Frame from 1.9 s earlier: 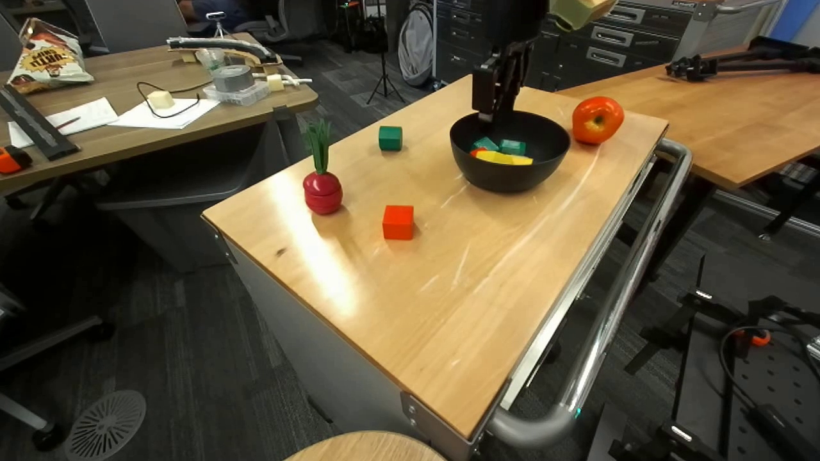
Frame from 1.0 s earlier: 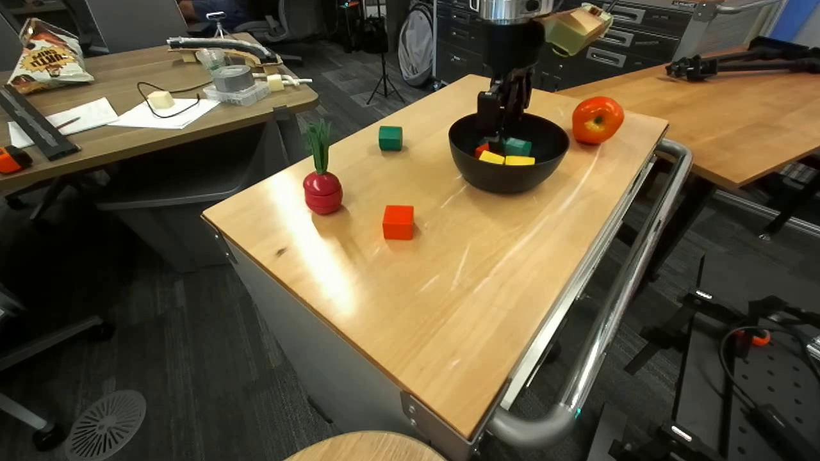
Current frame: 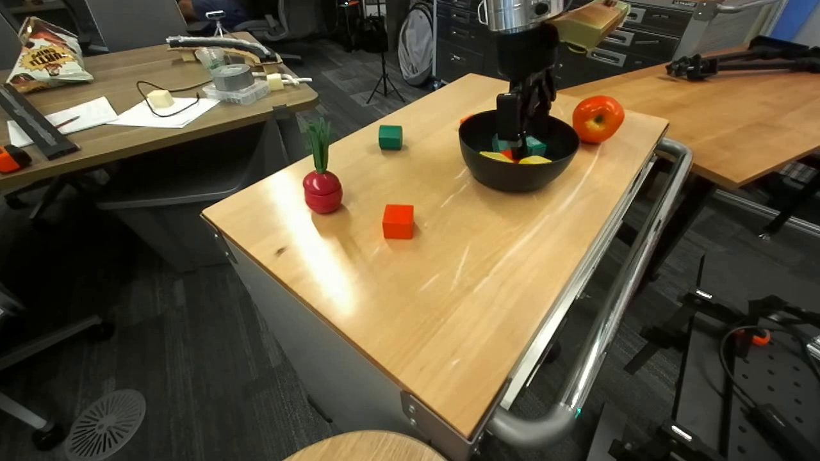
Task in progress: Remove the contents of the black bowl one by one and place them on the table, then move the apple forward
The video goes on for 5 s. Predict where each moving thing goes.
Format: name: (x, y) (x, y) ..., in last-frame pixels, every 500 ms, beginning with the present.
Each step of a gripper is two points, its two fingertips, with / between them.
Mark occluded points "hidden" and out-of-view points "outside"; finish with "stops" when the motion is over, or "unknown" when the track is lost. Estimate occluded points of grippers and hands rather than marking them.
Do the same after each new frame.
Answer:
green block: (533, 149) (538, 150) (516, 128) (493, 104) (469, 81) (459, 96) (448, 111) stops
green cube: (505, 145) (507, 146) (501, 148) (495, 149) (488, 151) stops
gripper: (540, 138)/(521, 162) (545, 147)/(534, 162) (530, 138)/(519, 148) (503, 44)/(489, 53) (478, 77)/(466, 88) (466, 107)/(453, 118) (472, 79)/(448, 102) (493, 66)/(467, 85) (508, 75)/(488, 85) (513, 104)/(494, 121) (502, 145)/(488, 163)

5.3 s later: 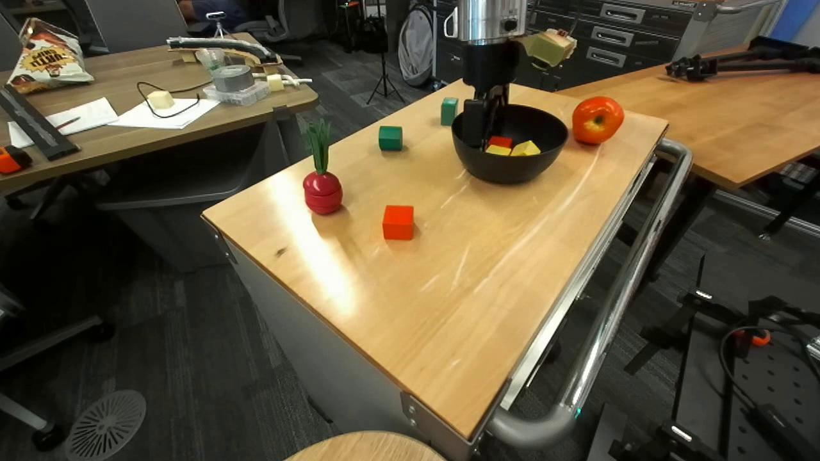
red block: (500, 145) (494, 143) (504, 123) (519, 94) (535, 65) (535, 84) (533, 110) stops
yellow block: (498, 154) (493, 152) (500, 133) (513, 106) (525, 79) hidden hidden hidden hidden hidden hidden
gripper: (494, 151)/(479, 170) (487, 154)/(475, 170) (481, 136)/(468, 152) (483, 42)/(468, 61) (525, 60)/(506, 80) (537, 105)/(514, 119) (531, 108)/(503, 123) (507, 53)/(476, 70) (454, 15)/(419, 18) (465, 36)/(433, 45) (496, 83)/(471, 101)

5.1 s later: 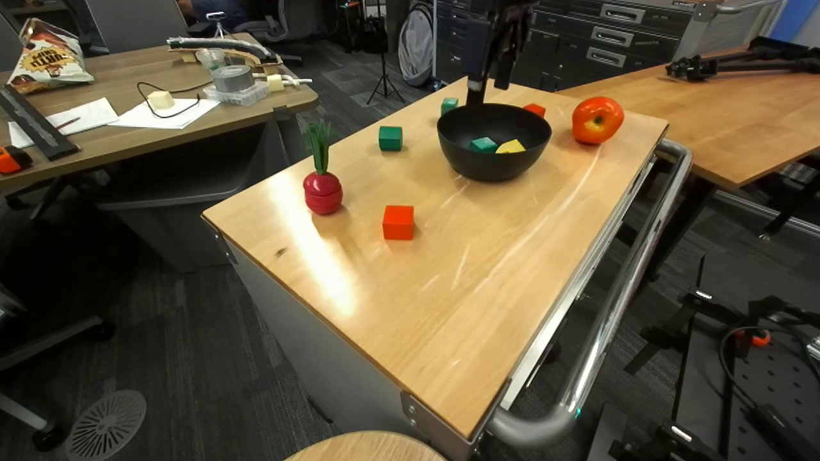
yellow pentagonal block: (510, 151) (510, 151) (512, 151) (516, 151) (508, 145) (473, 115) (438, 86) (475, 170) (509, 209) (514, 228) (516, 237)
gripper: (500, 91)/(476, 110) (498, 127)/(479, 151) (509, 144)/(492, 170) (513, 149)/(501, 179) (506, 157)/(500, 176) (487, 111)/(481, 127) (432, 98)/(430, 112) (467, 178)/(473, 195) (497, 214)/(506, 235) (508, 232)/(519, 256) (495, 187)/(507, 225)

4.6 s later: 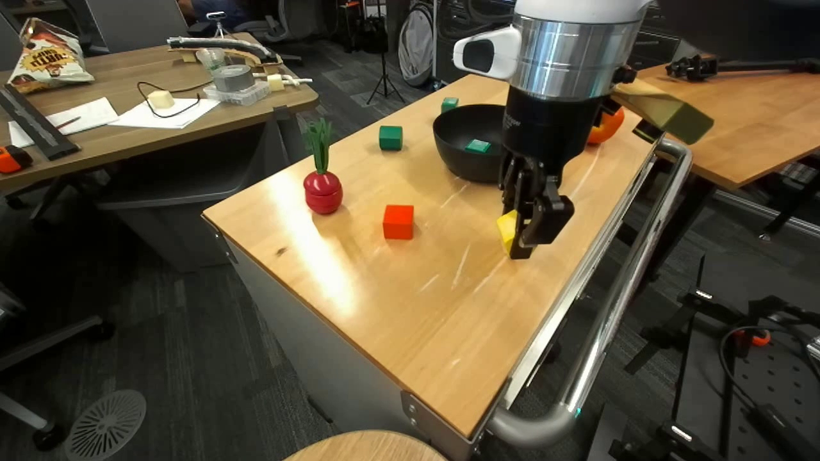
green cube: (478, 150) (478, 150) (478, 150) (478, 150) (478, 150) (478, 150) (479, 149) (475, 138) (468, 128) (473, 194) (475, 269)
gripper: (508, 232)/(519, 257) (491, 161)/(501, 202) (480, 48)/(473, 83) (465, 91)/(450, 120) (475, 112)/(461, 140) (492, 138)/(479, 166) (478, 146)/(467, 170) (469, 146)/(463, 158) (456, 103)/(451, 117) (459, 198)/(463, 219) (462, 276)/(470, 303)

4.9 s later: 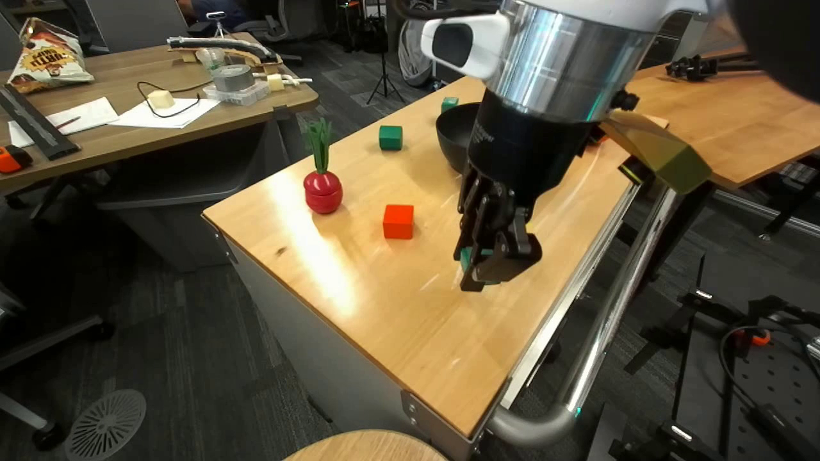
green cube: (477, 264) (472, 285) (469, 297) stops
red apple: (597, 119) (597, 119) (597, 119) (597, 119) (597, 119) (597, 119) (597, 119) (597, 119) (595, 120) (587, 110) (549, 69)
gripper: (462, 263)/(470, 289) (456, 282)/(463, 315) (450, 212)/(454, 269) (542, 50)/(535, 93) (576, 29)/(563, 72) (607, 20)/(591, 62) (631, 57)/(613, 92) (622, 93)/(605, 123) (602, 107)/(583, 132) (593, 104)/(576, 127) (572, 22)/(561, 58)

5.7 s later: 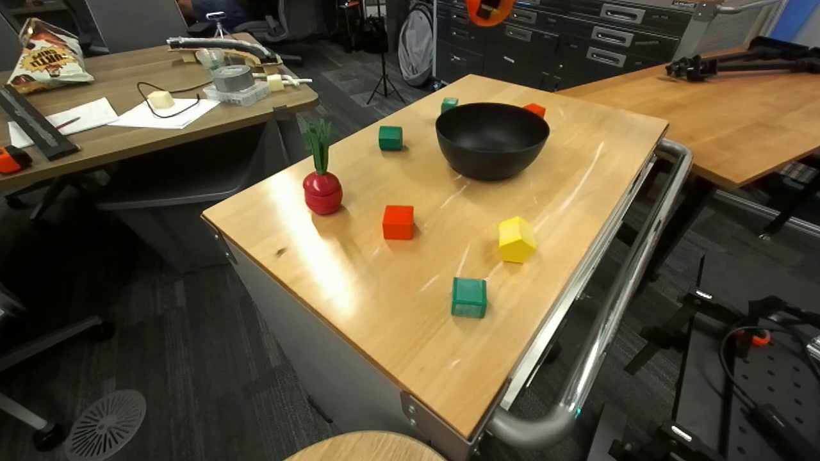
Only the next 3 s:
red apple: (489, 4) (474, 40) (480, 61) (482, 72) (482, 83) stops
gripper: outside/(481, 17) (474, 24)/(466, 56) (482, 48)/(473, 76) (484, 61)/(474, 86) (484, 72)/(475, 97) (483, 49)/(472, 79) outside/(497, 21)

